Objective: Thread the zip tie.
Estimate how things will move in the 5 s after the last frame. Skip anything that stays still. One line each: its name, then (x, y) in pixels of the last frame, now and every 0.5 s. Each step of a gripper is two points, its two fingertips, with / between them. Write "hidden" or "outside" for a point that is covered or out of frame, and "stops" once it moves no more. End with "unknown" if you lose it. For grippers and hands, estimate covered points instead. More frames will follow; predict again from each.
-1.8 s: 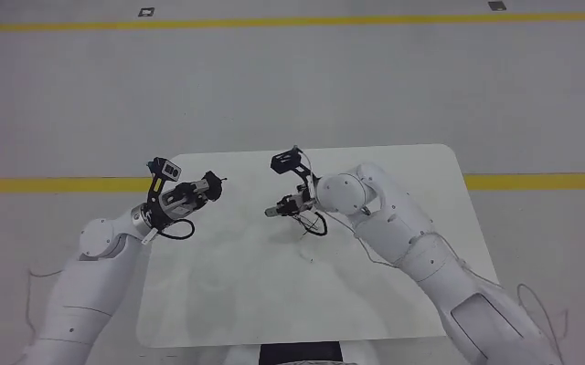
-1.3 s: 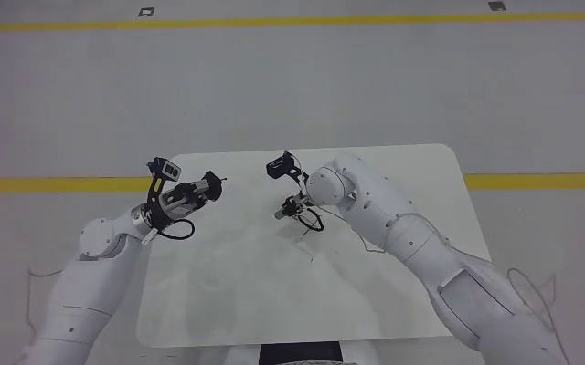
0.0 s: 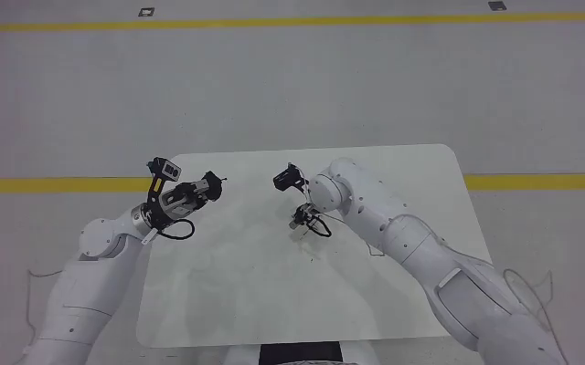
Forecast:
black zip tie: (301, 226) (301, 226) (301, 226) (301, 226) (301, 226) (298, 221) (299, 210) (297, 199) (291, 186) (277, 158) (270, 159)
black zip tie: (212, 183) (212, 183) (212, 183) (212, 183) (212, 183) (212, 183) (212, 183) (212, 183) (215, 183) (226, 183) (231, 182)
robot's left gripper: (220, 180)/(220, 180) (220, 180)/(220, 180) (220, 180)/(220, 180) (220, 180)/(220, 180) (220, 180)/(220, 180) (220, 180)/(220, 180) (220, 180)/(220, 180) (220, 180)/(220, 180) (223, 180)/(222, 179) (235, 179)/(234, 179) (239, 180)/(239, 179)
robot's right gripper: (288, 229)/(323, 201) (301, 223)/(310, 216) (302, 223)/(305, 221) (302, 222)/(307, 218) (305, 222)/(306, 221) (304, 218)/(305, 218) (300, 210)/(300, 210) (295, 191)/(295, 191) (289, 181)/(289, 181) (274, 155)/(274, 155) (266, 154)/(267, 154)

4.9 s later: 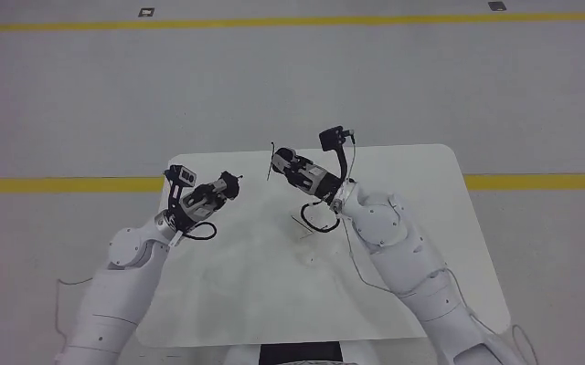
black zip tie: (271, 161) (265, 151) (264, 150) (264, 150) (264, 153) (260, 159) stops
black zip tie: (229, 182) (239, 182) stops
robot's left gripper: (236, 178)/(236, 178) (250, 180)/(250, 180) stops
robot's right gripper: (270, 156)/(271, 156) (263, 149)/(263, 149) (264, 146)/(265, 145) (264, 146)/(265, 145) (266, 149)/(266, 149) (260, 155)/(260, 155) stops

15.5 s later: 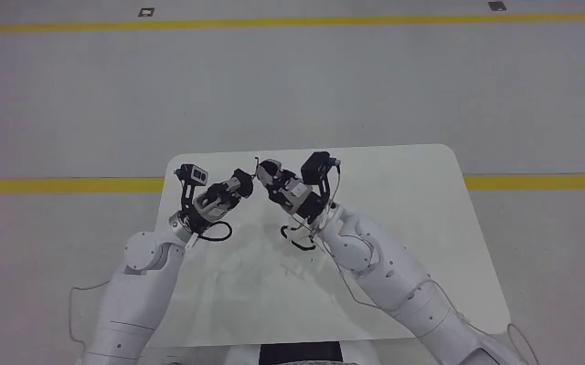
black zip tie: (256, 171) (250, 167) (245, 164) (229, 151) (218, 144) (220, 144) stops
black zip tie: (241, 181) (237, 177) (232, 174) (218, 164) (208, 158) (210, 158) stops
robot's left gripper: (250, 176)/(250, 176) (250, 175)/(250, 174) (239, 170)/(239, 169) (234, 165)/(234, 165) (217, 157)/(216, 157) (223, 156)/(222, 156) stops
robot's right gripper: (255, 167)/(256, 167) (255, 170)/(255, 169) (254, 174)/(276, 155) (255, 184)/(291, 149) (251, 191)/(295, 143) (250, 189)/(297, 141) (248, 191)/(295, 144) (236, 191)/(273, 150) (236, 174)/(245, 164) (228, 173)/(239, 160) (224, 170)/(235, 157)

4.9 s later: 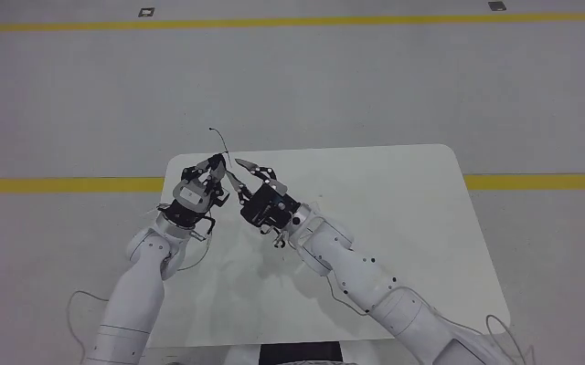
black zip tie: (224, 145) (224, 146) (226, 147) (230, 154) (238, 160) (243, 162) (248, 163) (253, 164) (239, 167) (229, 167) (229, 164)
robot's right gripper: (225, 171)/(236, 158) (229, 161)/(229, 161) (234, 163)/(234, 162) (243, 165)/(244, 164) (251, 170)/(251, 170) (257, 172)/(257, 172) (262, 171)/(262, 170) (268, 170)/(268, 170) (262, 180)/(282, 159) (266, 192)/(314, 150) (293, 173)/(347, 140)

